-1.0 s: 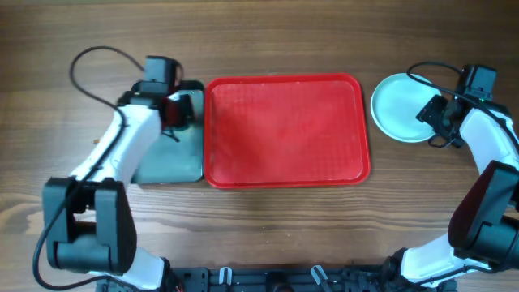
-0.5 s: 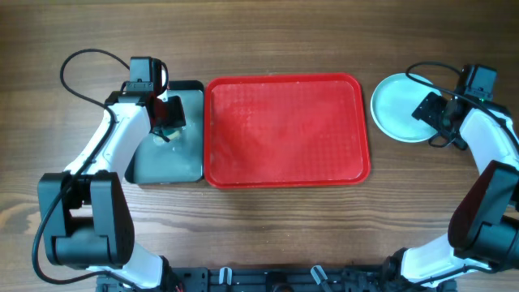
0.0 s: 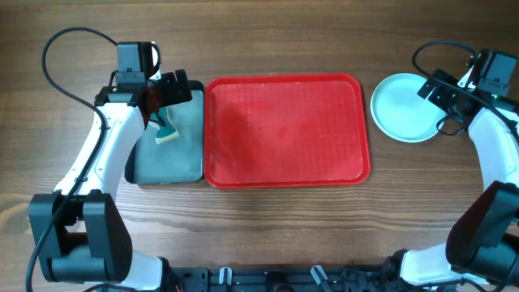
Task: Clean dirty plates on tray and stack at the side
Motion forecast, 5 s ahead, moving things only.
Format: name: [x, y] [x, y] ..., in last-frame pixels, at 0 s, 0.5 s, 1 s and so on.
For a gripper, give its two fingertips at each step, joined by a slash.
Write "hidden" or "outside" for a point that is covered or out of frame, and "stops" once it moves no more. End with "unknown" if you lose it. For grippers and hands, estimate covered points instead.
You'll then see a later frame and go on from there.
robot's left gripper: [146, 92]/[184, 84] [146, 92]/[184, 84] [146, 92]/[184, 84] [146, 92]/[184, 84] [146, 92]/[184, 84] [146, 92]/[184, 84] [146, 92]/[184, 84] [146, 92]/[185, 84] [146, 92]/[185, 84] [123, 71]/[168, 62] [36, 216]/[101, 203]
robot's right gripper: [428, 85]/[461, 107] [428, 85]/[461, 107] [428, 85]/[461, 107] [428, 85]/[461, 107] [428, 85]/[461, 107] [493, 52]/outside [426, 136]/[485, 137] [379, 148]/[424, 147] stops

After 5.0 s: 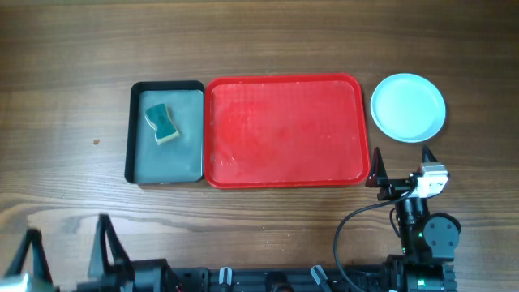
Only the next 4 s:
robot's left gripper: [36, 216]/[101, 203] [82, 199]/[135, 188] [125, 142]/[168, 146] [138, 156]/[175, 152] stops

